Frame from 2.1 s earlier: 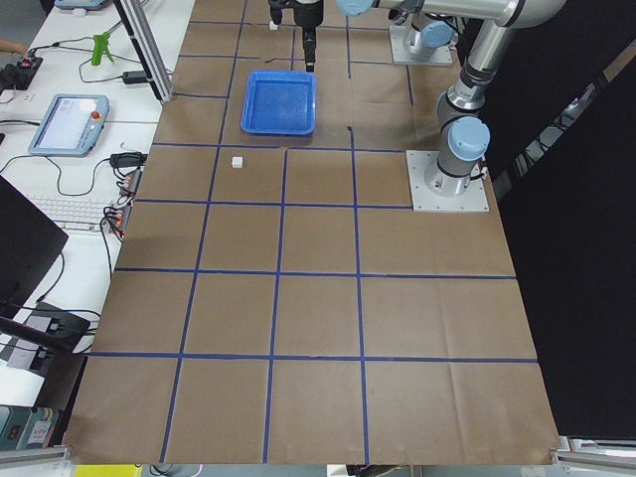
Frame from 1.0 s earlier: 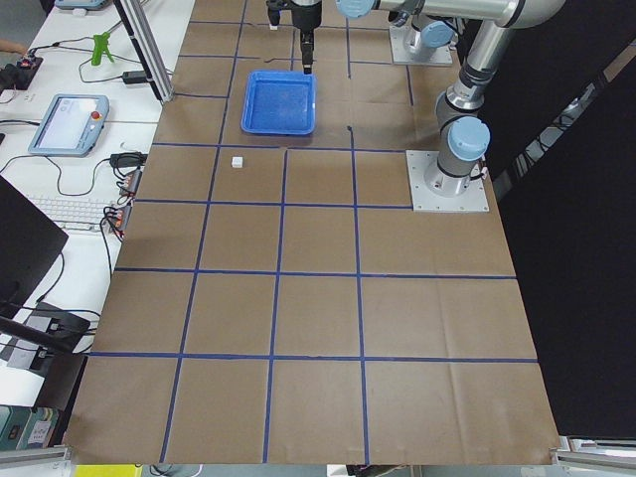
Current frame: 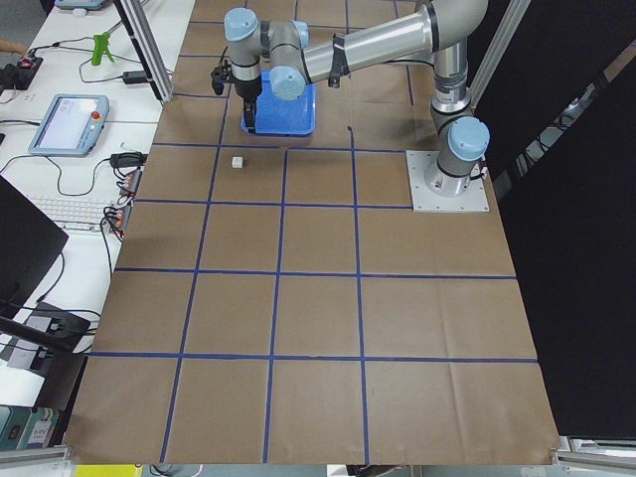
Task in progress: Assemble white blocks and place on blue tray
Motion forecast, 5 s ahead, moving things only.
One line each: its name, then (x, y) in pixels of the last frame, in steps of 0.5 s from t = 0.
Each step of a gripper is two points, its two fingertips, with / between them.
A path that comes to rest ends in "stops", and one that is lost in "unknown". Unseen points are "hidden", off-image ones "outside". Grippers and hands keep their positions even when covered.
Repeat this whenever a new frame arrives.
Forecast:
small white block: (237, 162) (237, 162) (237, 162) (237, 162) (238, 160) (242, 151) (252, 136) (265, 116) (275, 104) (280, 104) (285, 106)
robot's left gripper: (253, 130)/(255, 110) (241, 150)/(244, 131) (237, 165)/(241, 146) (235, 170)/(239, 152) (236, 169)/(239, 157) (238, 161)/(240, 154) (252, 133)/(259, 128) (265, 111)/(274, 109) (271, 104)/(280, 105) (278, 105)/(286, 106) (282, 106)/(290, 107)
robot's right gripper: outside outside outside outside outside (284, 1)/(265, 1) (283, 17)/(264, 17) (284, 24)/(265, 24) (282, 27)/(269, 28) (279, 27)/(271, 27) (277, 25)/(270, 24)

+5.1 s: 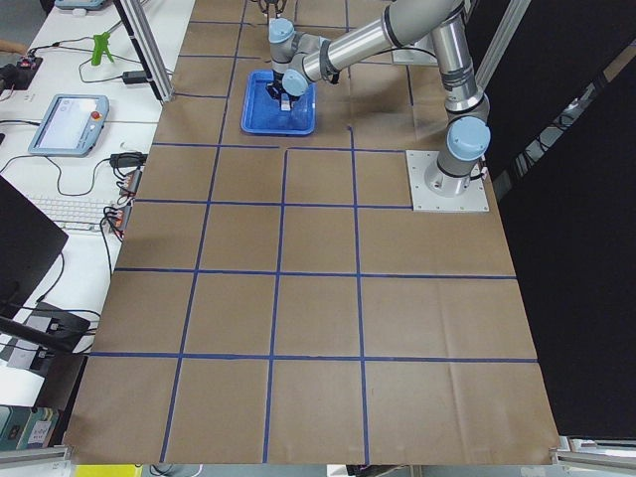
small white block: (272, 21) (269, 9) (272, 18) (274, 27) (277, 36) (281, 62) (284, 86) (286, 91) (287, 95) stops
robot's left gripper: (282, 107)/(291, 107) (277, 106)/(296, 107) (270, 98)/(293, 98) (282, 88)/(308, 85) (290, 82)/(318, 76) (295, 83)/(316, 70) (300, 81)/(307, 62) (304, 79)/(303, 60) stops
robot's right gripper: (277, 23)/(269, 23) (274, 11)/(267, 10) (277, 12)/(269, 11) (282, 26)/(274, 26) (283, 48)/(275, 48) (286, 71)/(278, 71) (290, 90)/(281, 89) (292, 98)/(284, 97) stops

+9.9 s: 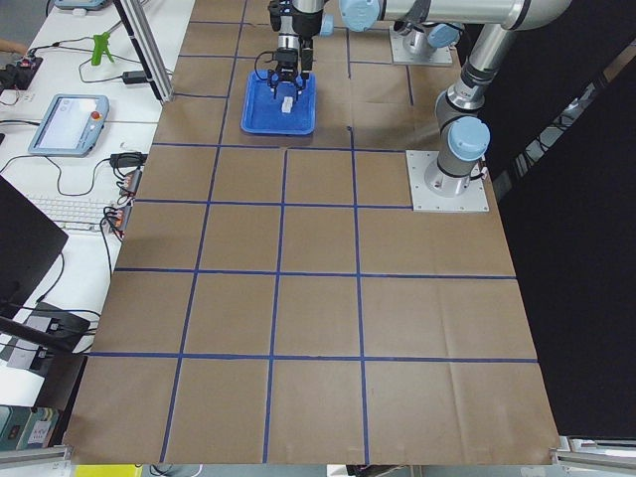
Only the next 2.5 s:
robot's right gripper: (296, 101)/(276, 99) (285, 90)/(264, 86) (277, 63)/(258, 57) (279, 36)/(266, 28) (289, 14)/(285, 2) outside

